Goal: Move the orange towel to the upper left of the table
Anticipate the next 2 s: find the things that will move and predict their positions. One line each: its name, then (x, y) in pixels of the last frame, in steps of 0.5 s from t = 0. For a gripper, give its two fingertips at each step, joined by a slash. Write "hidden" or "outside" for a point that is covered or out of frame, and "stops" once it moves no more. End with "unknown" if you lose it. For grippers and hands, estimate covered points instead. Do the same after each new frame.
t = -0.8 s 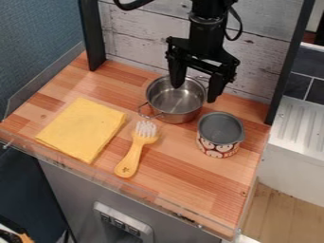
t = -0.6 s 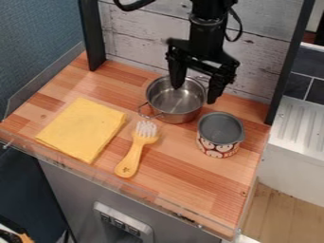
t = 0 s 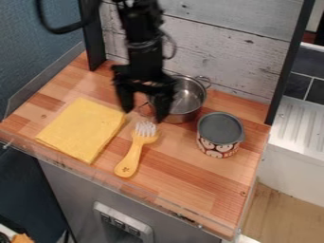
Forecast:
yellow-orange towel: (83, 129) (83, 129) (86, 125) (97, 113) (108, 98)
black robot gripper: (127, 112)/(159, 122) (79, 121)/(110, 131) (54, 125)/(84, 135) (67, 120)/(96, 127) (81, 106)/(110, 112)

